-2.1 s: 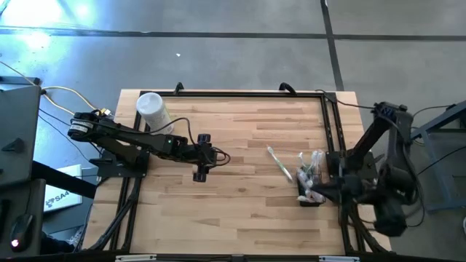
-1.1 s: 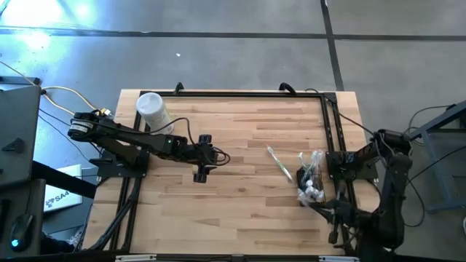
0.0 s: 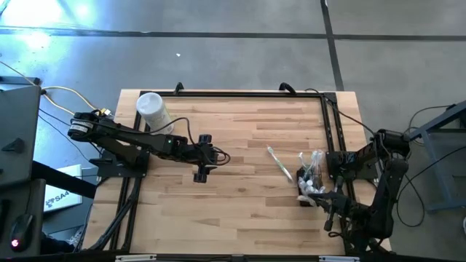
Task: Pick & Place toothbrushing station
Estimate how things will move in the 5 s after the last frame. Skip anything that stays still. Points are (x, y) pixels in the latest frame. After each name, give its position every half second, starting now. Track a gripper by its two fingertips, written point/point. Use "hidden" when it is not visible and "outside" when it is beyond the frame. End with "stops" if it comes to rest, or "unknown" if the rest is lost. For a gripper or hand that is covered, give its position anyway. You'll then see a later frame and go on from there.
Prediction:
robot's left gripper: (218, 155)/(217, 167) (220, 155)/(218, 167) (220, 155)/(219, 167) (229, 167)/(225, 178) (246, 175)/(241, 188) (259, 176)/(253, 189) (284, 180)/(279, 193) (296, 182)/(291, 196) (302, 181)/(297, 195) (303, 182)/(298, 196) (301, 188)/(299, 192)

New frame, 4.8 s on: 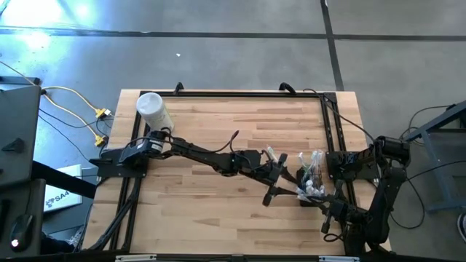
robot's left gripper: (302, 185)/(298, 195) (300, 190)/(299, 191) (300, 194)/(300, 194) (302, 195)/(302, 195) (302, 196)/(301, 196) (305, 197)/(304, 199) (309, 192)/(304, 201) (301, 183)/(293, 197) (242, 162)/(237, 176) (222, 152)/(219, 166) (215, 151)/(212, 165)
robot's right gripper: (307, 197)/(307, 196) (307, 197)/(307, 197) (309, 195)/(309, 195) (313, 196)/(313, 196) (315, 198)/(315, 198) (314, 199)/(314, 199) (312, 199)/(312, 199) (310, 196)/(310, 196) (302, 190)/(302, 190) (283, 154)/(283, 154) (269, 138)/(277, 128)

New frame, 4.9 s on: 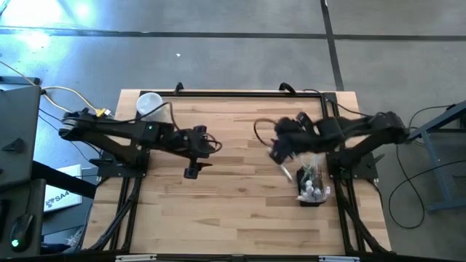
wrapped green and white toothbrush: (280, 164) (280, 164) (280, 164) (280, 164) (279, 162) (273, 155) (282, 156) (298, 159) (305, 157) (305, 156) (304, 161)
robot's left gripper: (215, 150)/(213, 164) (213, 153)/(211, 166) (214, 155)/(211, 168) (216, 156)/(212, 169) (214, 159)/(211, 172) (213, 160)/(209, 172) (216, 161)/(212, 173) stops
robot's right gripper: (273, 140)/(280, 131) (264, 138)/(273, 130) (270, 151)/(278, 144) (269, 160)/(276, 152) (272, 156)/(272, 156) (258, 146)/(258, 146) (269, 143)/(269, 143) (292, 149)/(293, 149) (298, 146)/(298, 146) (299, 146)/(299, 145) (298, 154)/(298, 154)

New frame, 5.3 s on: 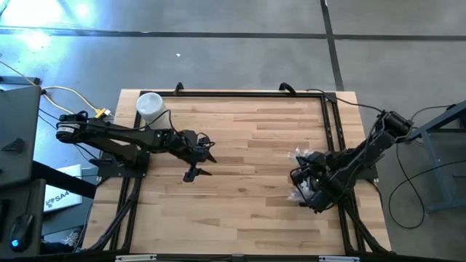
robot's left gripper: (216, 163)/(212, 175) (216, 163)/(212, 175) (216, 163)/(212, 175) (216, 163)/(212, 175) (216, 163)/(212, 175) (216, 158)/(212, 171) (218, 148)/(217, 160) (206, 141)/(206, 141) (200, 137)/(200, 137) (201, 141)/(201, 141) (202, 142)/(202, 142)
robot's right gripper: (297, 156)/(297, 156) (304, 155)/(305, 154) (303, 157)/(307, 155) (301, 160)/(310, 156) (300, 162)/(309, 157) (297, 154)/(305, 146) (306, 138)/(308, 136) (328, 109)/(328, 109) (319, 131)/(319, 131) (314, 140)/(314, 140) (309, 150)/(309, 150)

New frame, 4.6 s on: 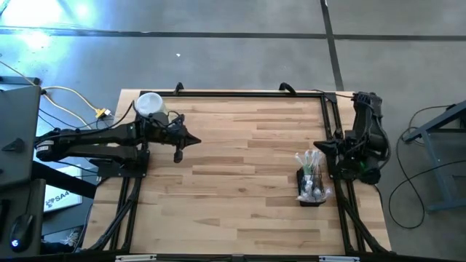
robot's left gripper: (201, 142)/(201, 142) (201, 142)/(201, 142) (201, 143)/(201, 143) (201, 143)/(201, 143) (202, 144)/(202, 144) (202, 144)/(202, 144) (201, 144)/(201, 144) (201, 145)/(201, 145) (201, 146)/(201, 146) (200, 148)/(200, 148) (186, 149)/(186, 149)
robot's right gripper: (313, 142)/(313, 142) (309, 149)/(309, 149) (309, 134)/(309, 134) (316, 121)/(316, 121) (317, 121)/(317, 121) (322, 108)/(322, 108) (313, 134)/(313, 134) (299, 130)/(299, 130) (297, 138)/(297, 138) (293, 140)/(293, 139) (293, 137)/(293, 137)

